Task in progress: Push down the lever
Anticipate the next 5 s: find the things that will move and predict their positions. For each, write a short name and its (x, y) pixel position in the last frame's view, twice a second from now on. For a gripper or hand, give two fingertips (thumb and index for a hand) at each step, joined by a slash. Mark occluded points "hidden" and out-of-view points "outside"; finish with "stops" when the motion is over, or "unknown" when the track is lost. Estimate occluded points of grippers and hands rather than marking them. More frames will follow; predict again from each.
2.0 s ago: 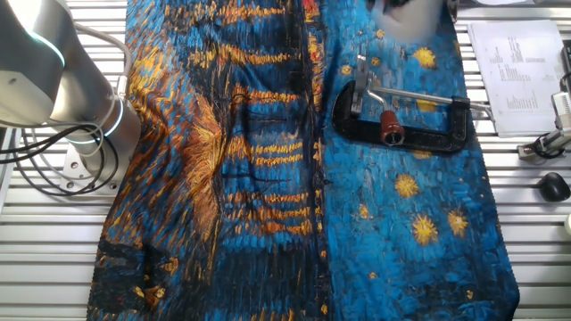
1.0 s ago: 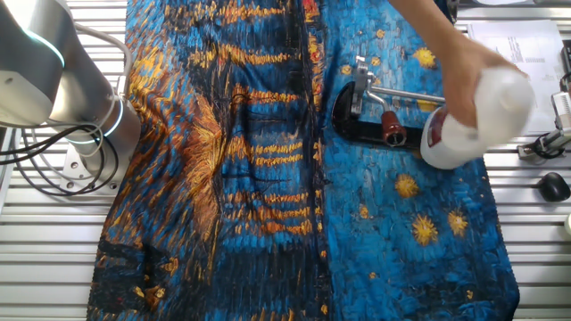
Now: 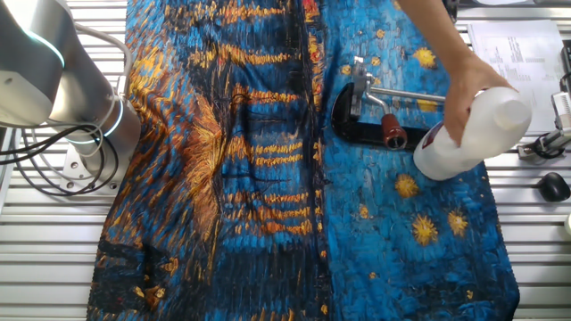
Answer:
white plastic jug with red label: (473, 133) (477, 111) (459, 125) (448, 118) (447, 118) stops
metal lever with red-brown knob: (388, 120) (388, 120) (387, 119) (387, 119) (387, 119) (387, 119) (387, 119) (387, 119) (390, 95) (394, 56) (394, 29)
human hand: (509, 96)/(459, 146) (516, 71)/(480, 123) (516, 120)/(493, 160) (504, 117)/(475, 152) (488, 101)/(461, 137) (471, 85)/(447, 121) (445, 68)/(425, 100) (411, 50)/(398, 74) (398, 45)/(394, 66) (400, 50)/(404, 68) (398, 17)/(402, 37)

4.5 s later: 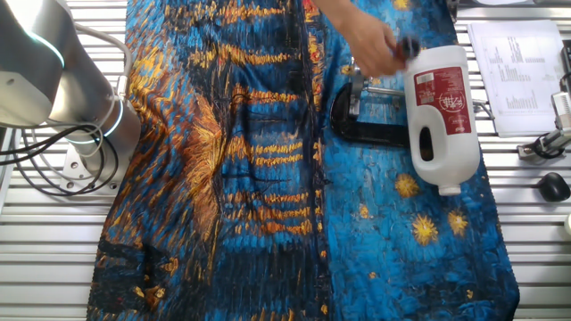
metal lever with red-brown knob: (394, 56) (394, 29) (394, 37) (396, 55) stops
human hand: (400, 50)/(404, 68) (398, 17)/(402, 37) (394, 29)/(395, 52) (394, 53)/(393, 73) outside outside outside outside outside outside outside
gripper: outside outside outside outside outside outside (383, 4)/(400, 5) (379, 1)/(399, 0) outside outside outside

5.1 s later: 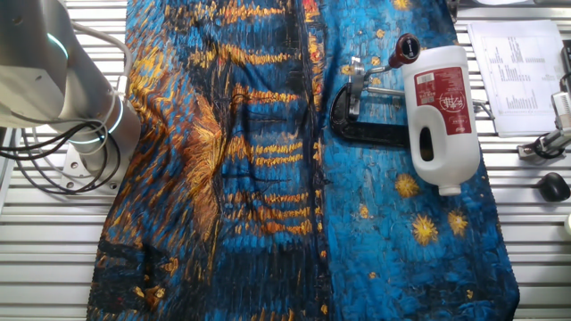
metal lever with red-brown knob: (396, 55) (396, 55) (396, 55) (396, 55) (396, 55) (396, 55) (396, 55) (396, 55) (396, 58) (396, 67) (395, 75)
gripper: outside outside outside (401, 9)/(411, 11) (409, 26)/(419, 26) (404, 36)/(415, 36) (404, 36)/(415, 36) (401, 41)/(411, 42) (405, 44)/(406, 44) (408, 52)/(408, 52) (407, 64)/(407, 64)

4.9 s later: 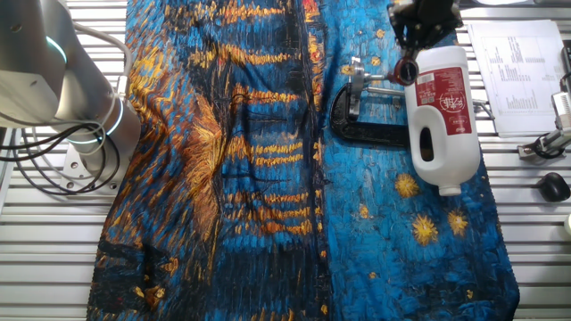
metal lever with red-brown knob: (395, 74) (395, 78) (394, 81) (394, 83) (394, 85) (394, 86) (394, 89) (393, 91) (392, 95) (391, 102) (390, 110)
gripper: (407, 63)/(407, 63) (409, 67)/(409, 67) (406, 67)/(406, 67) (406, 72)/(406, 72) (403, 73)/(412, 73) (391, 76)/(410, 76) (401, 76)/(402, 76) (403, 77)/(403, 77) (402, 85)/(402, 85) (399, 91)/(399, 91) (400, 101)/(400, 101)

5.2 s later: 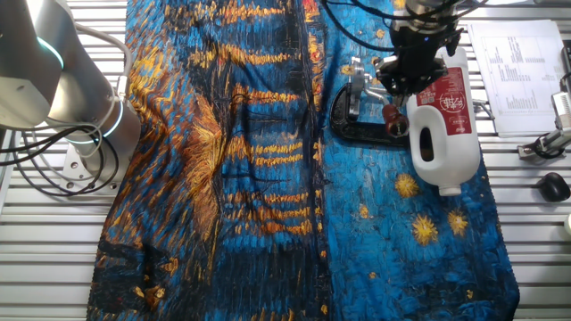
metal lever with red-brown knob: (389, 113) (388, 118) (386, 123) stops
gripper: (399, 103)/(399, 103) (394, 109)/(394, 109) (395, 115)/(395, 115) (393, 110)/(393, 110) (393, 97)/(393, 97) (393, 97)/(393, 97) (393, 98)/(393, 98) (399, 122)/(399, 122) (399, 124)/(399, 124) (395, 127)/(395, 127) (393, 129)/(401, 129)

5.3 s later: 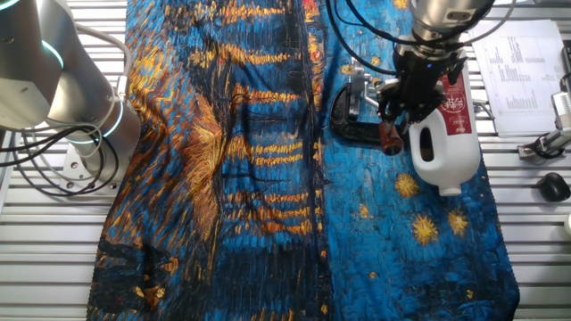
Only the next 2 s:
gripper: (390, 130)/(400, 130) (393, 132)/(395, 132) (392, 135)/(401, 135) (388, 138)/(398, 138) (386, 141)/(396, 142)

